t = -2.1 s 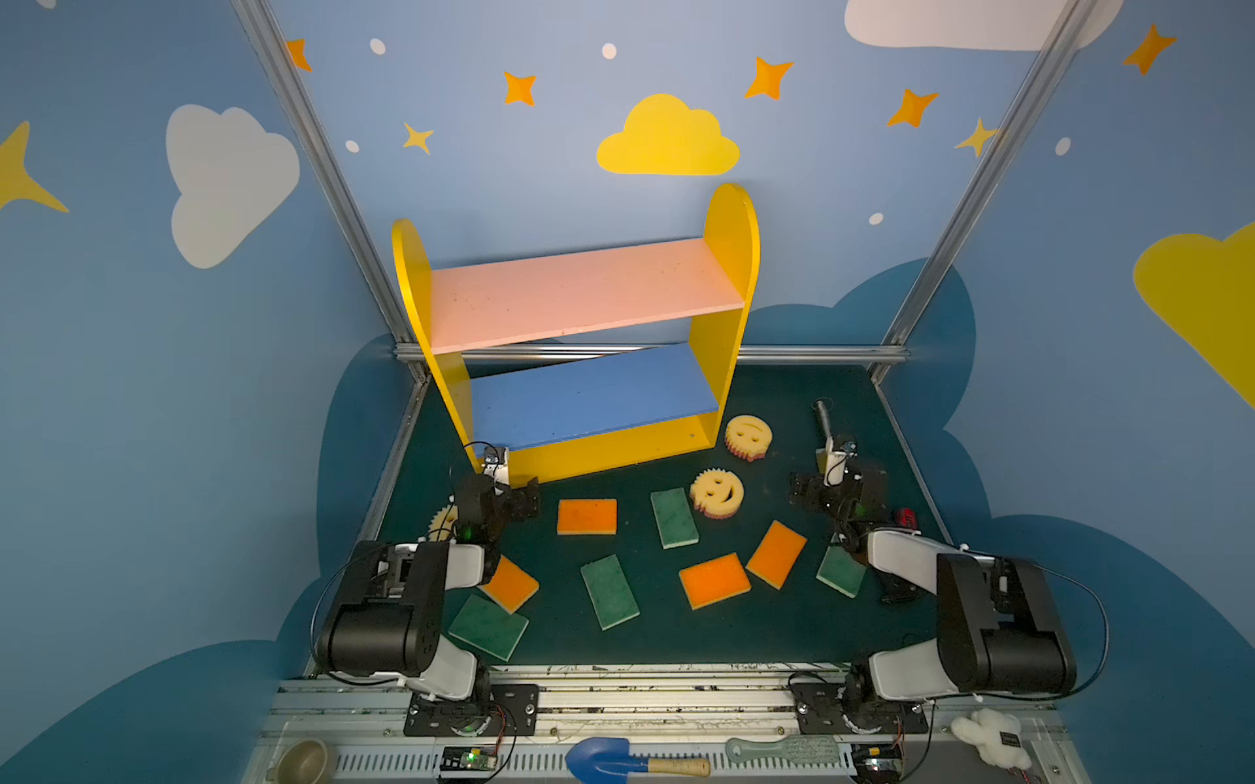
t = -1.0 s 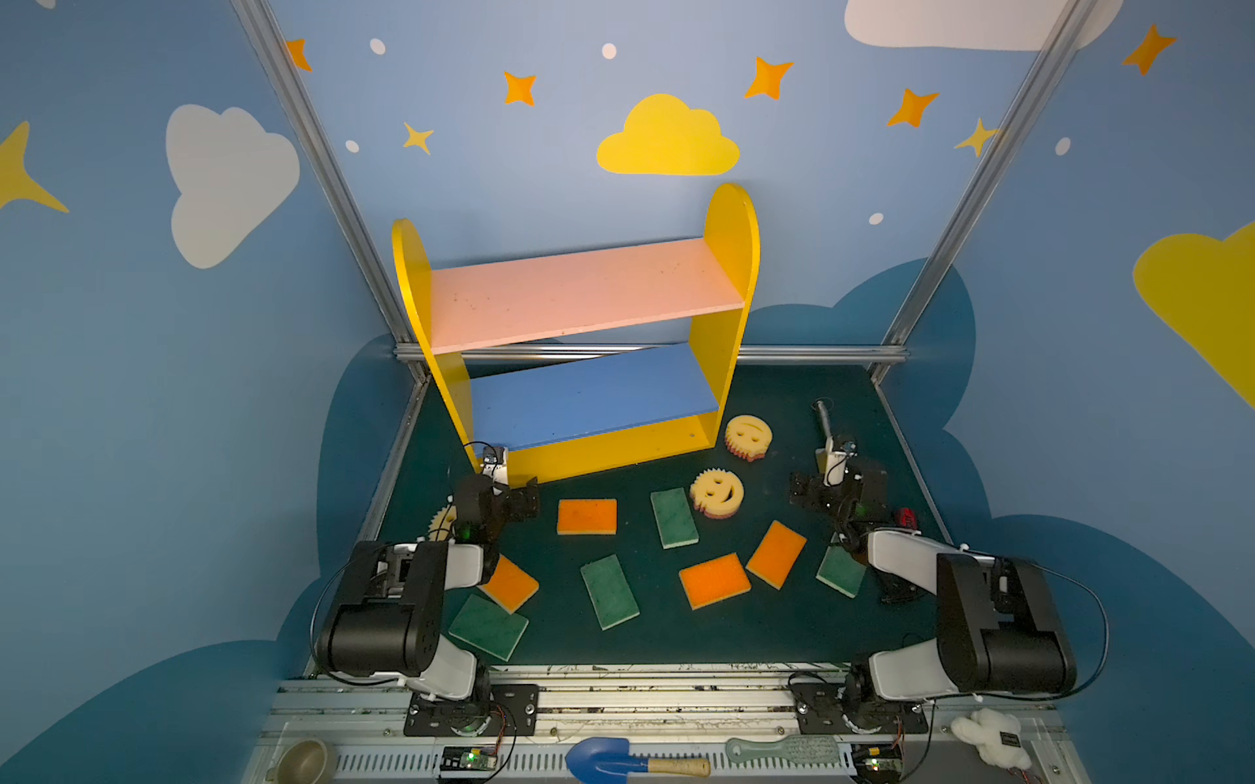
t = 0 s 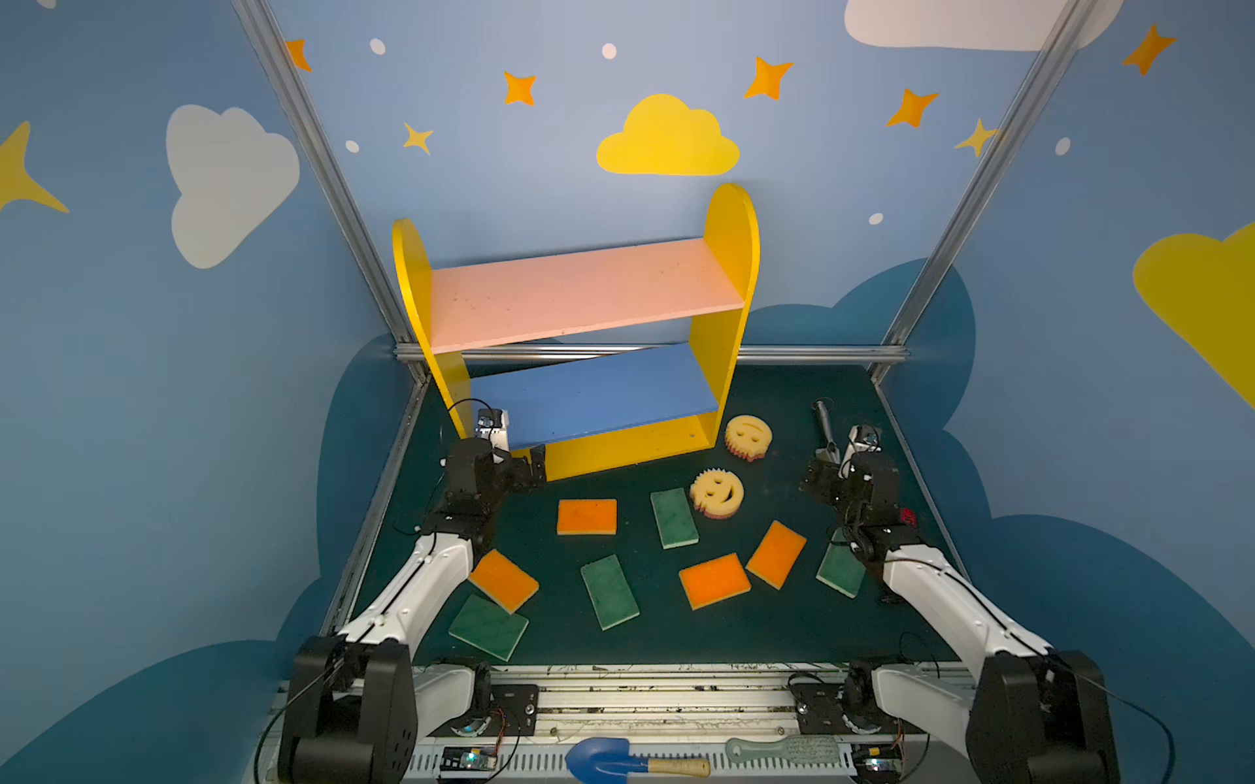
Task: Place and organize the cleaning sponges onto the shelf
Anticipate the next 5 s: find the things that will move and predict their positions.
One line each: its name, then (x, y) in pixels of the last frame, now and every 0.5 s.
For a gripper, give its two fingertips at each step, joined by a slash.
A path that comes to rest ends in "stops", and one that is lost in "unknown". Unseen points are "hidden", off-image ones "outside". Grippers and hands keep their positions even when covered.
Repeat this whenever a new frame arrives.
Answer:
orange rectangular sponge: (586, 515) (586, 515) (586, 515) (586, 515) (586, 515) (586, 515) (591, 514) (612, 501) (657, 490) (673, 486) (682, 483)
robot's left gripper: (493, 448)/(541, 447) (496, 445)/(547, 440) (541, 510)/(579, 510) (553, 560)/(583, 550) (556, 515)/(580, 504) (553, 519)/(573, 511) (562, 520)/(570, 517) (579, 511)/(580, 510) (635, 479)/(635, 479) (646, 477)/(646, 477) (643, 468)/(660, 466)
robot's right gripper: (811, 460)/(860, 472) (817, 455)/(867, 469) (772, 494)/(810, 498) (740, 499)/(774, 504) (724, 496)/(754, 498) (716, 497)/(744, 500) (714, 500)/(741, 503) (710, 498)/(737, 501) (706, 489)/(728, 495) (697, 479)/(708, 485) (700, 478)/(702, 479)

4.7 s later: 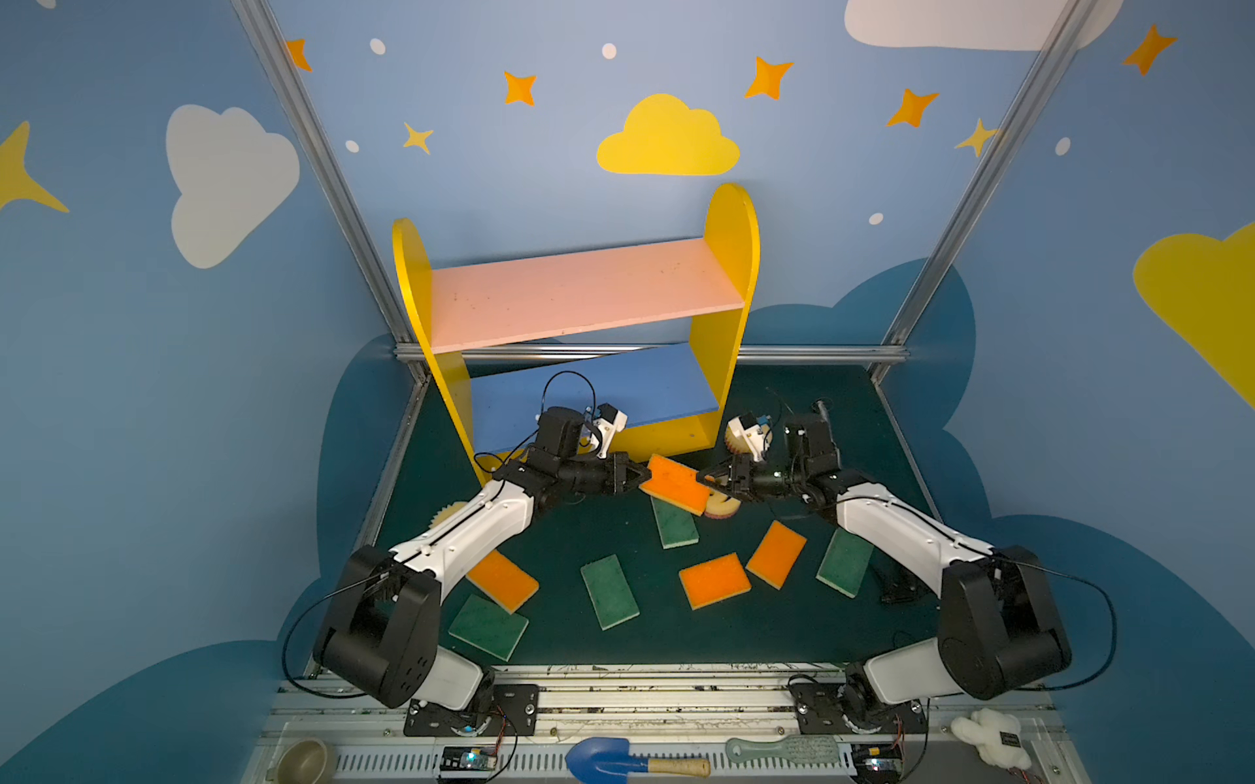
orange rectangular sponge: (677, 484) (688, 482) (698, 472) (700, 461) (693, 462) (686, 454) (678, 441) (681, 437) (681, 434) (678, 428) (678, 419)
robot's left gripper: (649, 474)/(649, 474) (628, 463)/(661, 460) (626, 489)/(656, 486) (668, 473)/(690, 474) (682, 466)/(696, 465) (689, 458)/(689, 458) (667, 442)/(667, 442) (674, 440)/(675, 440) (673, 432)/(674, 432) (667, 431)/(675, 430) (662, 432)/(672, 430)
robot's right gripper: (698, 478)/(703, 481) (705, 478)/(705, 479) (725, 473)/(726, 474) (726, 466)/(726, 467) (717, 469)/(717, 469) (709, 469)/(716, 480) (717, 466)/(727, 474) (705, 451)/(710, 453) (701, 456)/(707, 459) (700, 454)/(701, 454) (701, 447)/(702, 447)

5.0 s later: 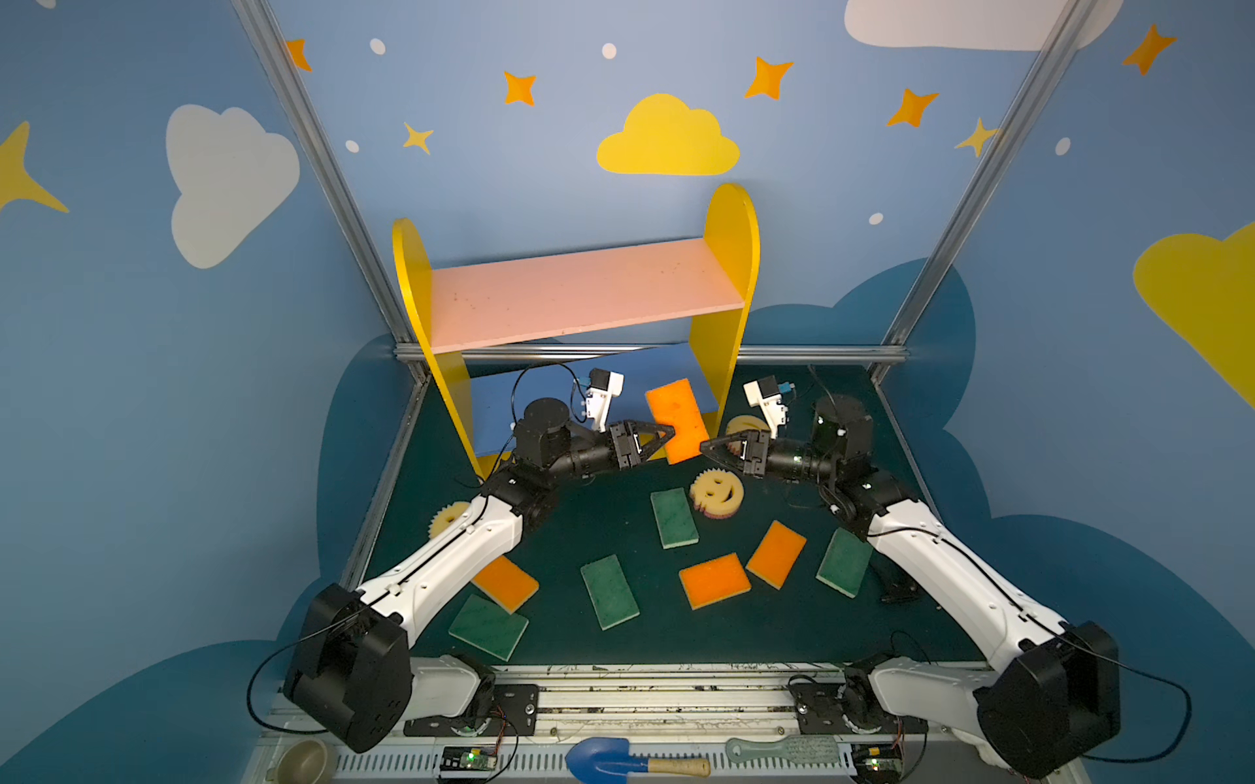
orange rectangular sponge: (678, 419) (677, 417) (691, 379) (711, 325) (719, 287) (711, 272) (708, 277) (708, 280) stops
robot's left gripper: (662, 432)/(672, 430) (667, 432)/(669, 431) (677, 404)/(677, 404) (701, 333)/(701, 333) (712, 297)/(712, 297) (697, 284)/(697, 284) (697, 283)/(702, 280) (693, 286)/(715, 275) (690, 290)/(721, 278) (674, 297)/(697, 292) (677, 292)/(677, 292)
robot's right gripper: (701, 447)/(702, 447) (698, 443)/(699, 444) (706, 437)/(715, 441) (736, 448)/(745, 455) (736, 454)/(746, 460) stops

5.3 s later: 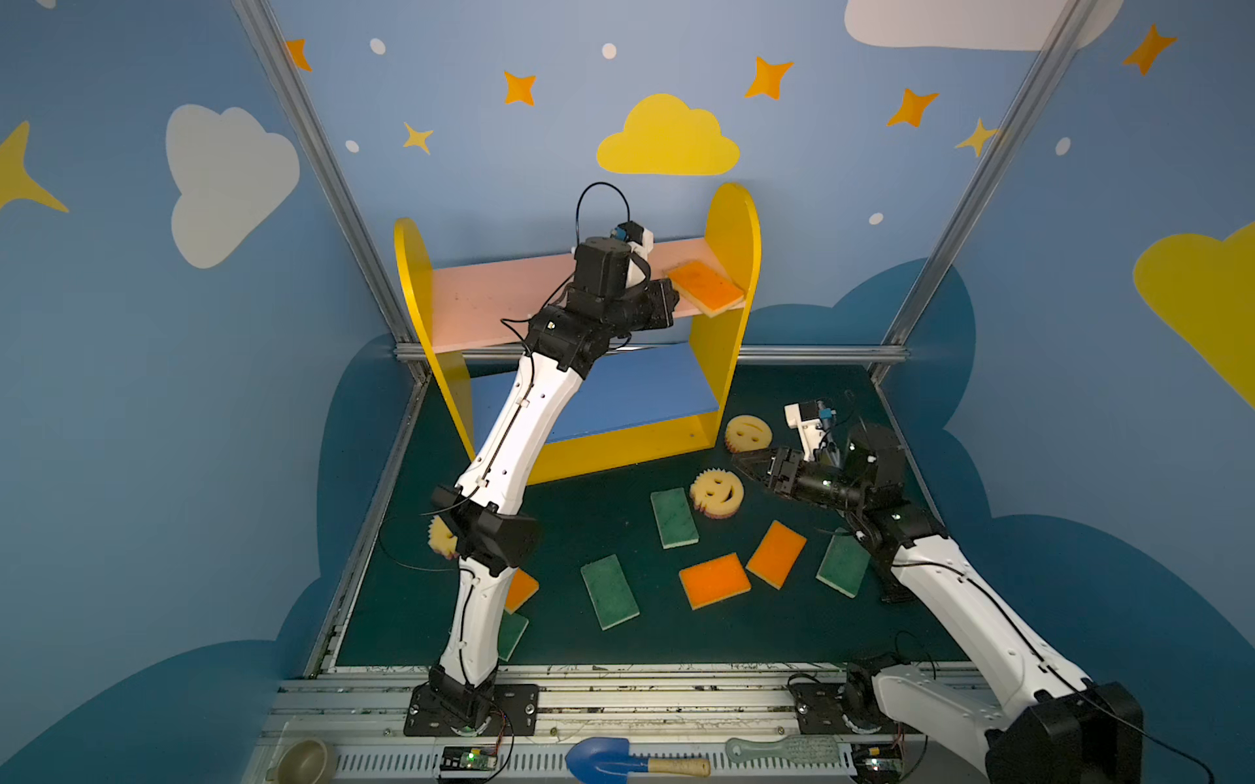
robot's left gripper: (672, 294)/(672, 294) (684, 289)/(684, 289) (684, 283)/(696, 281) (661, 278)/(698, 277) (634, 355)/(676, 360) (602, 422)/(643, 425) (599, 457)/(637, 457) (596, 472)/(633, 471) (595, 486)/(629, 484) (637, 526)/(662, 529) (662, 579)/(688, 583)
robot's right gripper: (733, 458)/(742, 463) (733, 460)/(743, 464) (732, 458)/(744, 464) (743, 399)/(755, 403) (746, 351)/(747, 351) (726, 329)/(726, 329) (713, 317)/(713, 317) (708, 310)/(709, 311) (707, 309)/(708, 310) (715, 363)/(727, 367) (735, 431)/(749, 437)

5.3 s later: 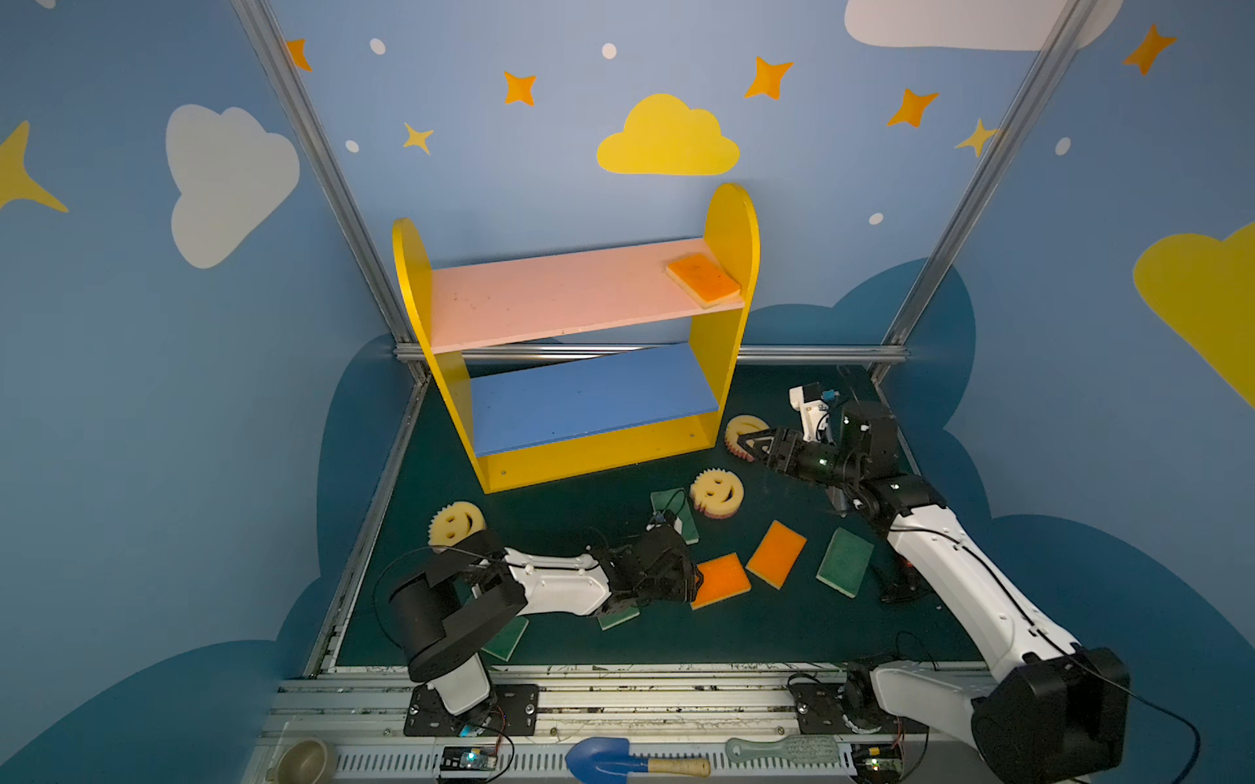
orange rectangular sponge: (716, 580) (711, 569) (690, 540) (668, 511) (668, 511) (673, 514) (675, 512) (676, 511) (701, 449) (684, 384) (661, 318)
robot's left gripper: (676, 577)/(700, 579) (694, 574)/(696, 574) (670, 527)/(670, 527) (639, 503)/(640, 503) (639, 505)/(639, 505) (645, 505)/(645, 505) (646, 503)/(647, 503) (621, 501)/(651, 493) (574, 514)/(611, 502) stops
robot's right gripper: (740, 439)/(754, 446) (750, 446)/(765, 453) (744, 471)/(758, 478) (715, 497)/(725, 502) (702, 502)/(711, 507) (700, 503)/(708, 506) (699, 506)/(703, 507) (700, 507)/(701, 507) (730, 459)/(730, 460) (742, 351)/(742, 352) (700, 299)/(700, 300)

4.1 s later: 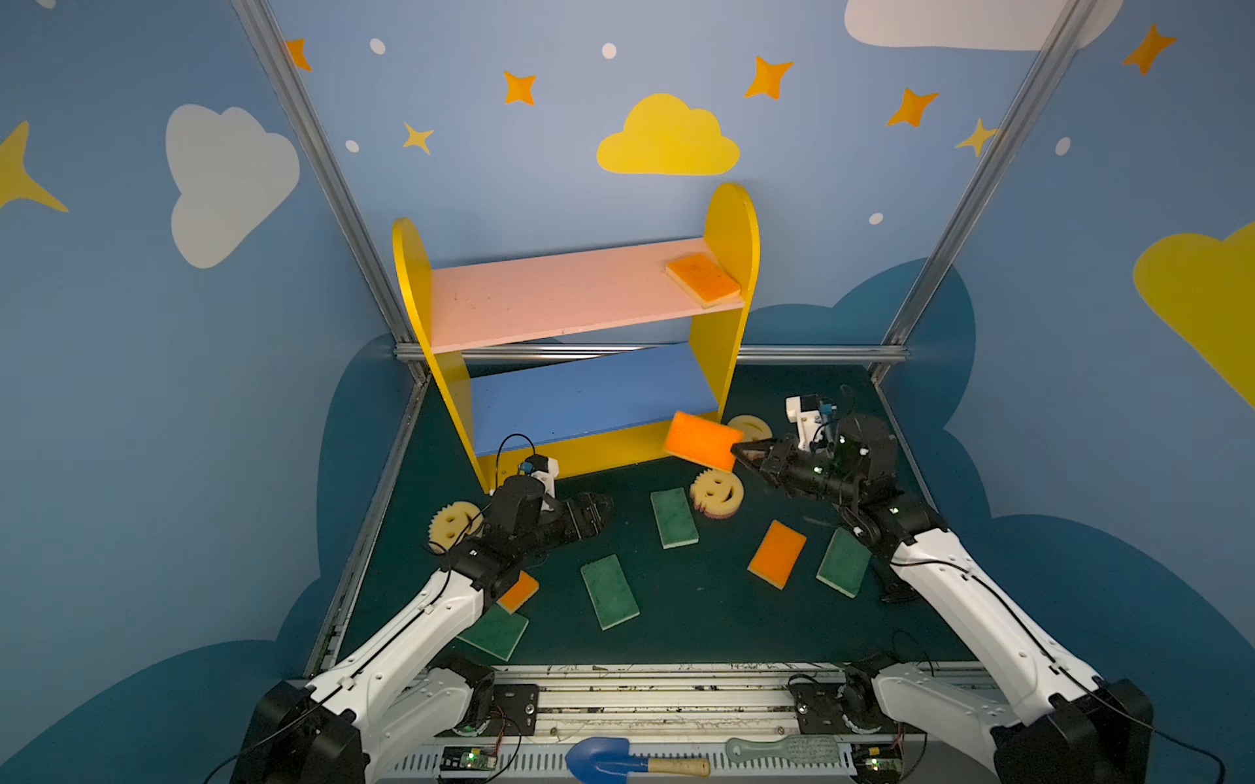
orange rectangular sponge: (704, 441) (681, 375) (658, 309) (653, 284) (650, 290) (649, 292) (649, 292) (647, 292) (644, 290) (637, 285) (618, 292)
robot's right gripper: (733, 448)/(734, 448) (741, 338)/(741, 339) (692, 298)/(692, 298) (676, 301)/(677, 301) (673, 294)/(682, 307) (669, 291)/(688, 307) (677, 277)/(709, 270) (644, 324)/(675, 304) (647, 319)/(674, 300) (650, 315)/(662, 306) (625, 334)/(648, 314)

